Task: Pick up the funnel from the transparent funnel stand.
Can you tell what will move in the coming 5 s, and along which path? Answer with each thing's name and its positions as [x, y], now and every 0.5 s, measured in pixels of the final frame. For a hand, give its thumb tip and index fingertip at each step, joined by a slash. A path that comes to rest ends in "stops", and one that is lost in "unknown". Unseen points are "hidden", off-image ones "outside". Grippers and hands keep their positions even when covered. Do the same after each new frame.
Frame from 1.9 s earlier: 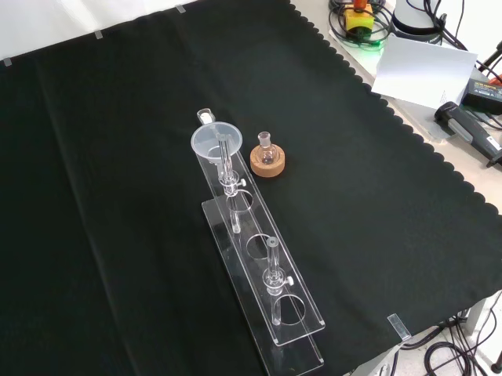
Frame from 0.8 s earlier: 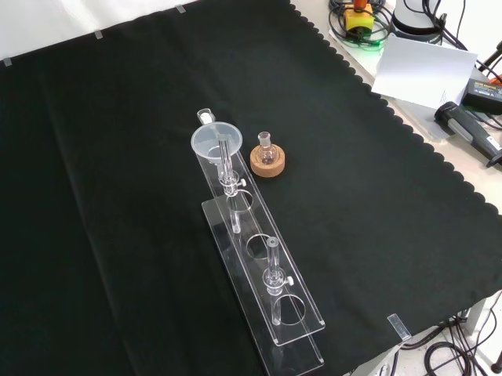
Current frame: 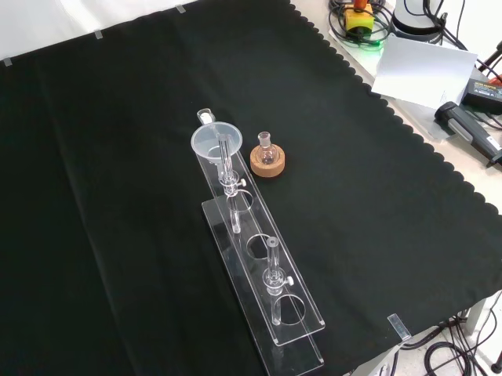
five-fingered robot hand: outside [284, 38]/[188, 13] [287, 62]/[190, 43] [288, 84]/[192, 68] [282, 108]/[189, 93] [267, 129]/[177, 117] [264, 146]/[177, 138] [264, 154]/[179, 149] [263, 157]/[177, 149] [259, 157]/[175, 149] [254, 154]/[170, 144]

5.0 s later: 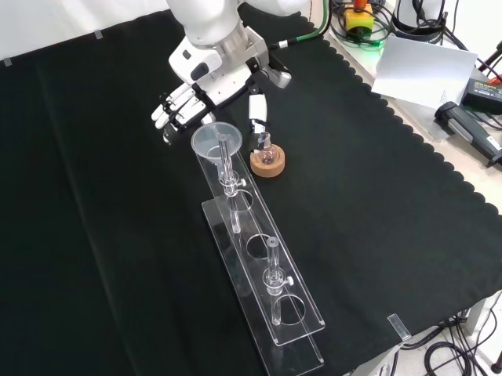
five-fingered robot hand: [254, 154]/[170, 144] [252, 155]/[169, 145] [248, 156]/[168, 145] [246, 159]/[169, 147] [244, 158]/[173, 145] [239, 154]/[178, 140] [236, 153]/[180, 139] [235, 152]/[180, 140] [233, 150]/[180, 139] [231, 148]/[180, 139] [232, 141]/[170, 131]

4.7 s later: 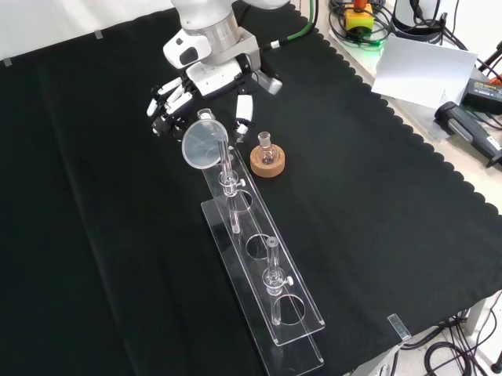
five-fingered robot hand: [231, 147]/[180, 139] [233, 137]/[163, 126] [235, 126]/[147, 114] [242, 134]/[152, 127] [249, 143]/[159, 141] [247, 148]/[160, 146] [245, 152]/[161, 150] [244, 152]/[169, 150] [244, 152]/[178, 148] [244, 151]/[185, 145] [243, 150]/[185, 141]

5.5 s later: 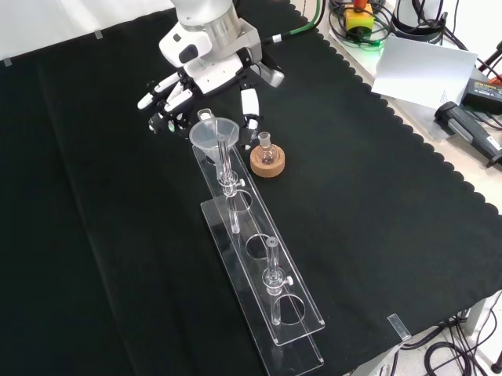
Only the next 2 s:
translucent plastic funnel: [214, 139] [213, 128] [206, 112] [202, 94] [198, 80]
five-fingered robot hand: [244, 148]/[185, 137] [243, 139]/[184, 125] [238, 123]/[177, 107] [233, 107]/[172, 89] [231, 92]/[169, 74]

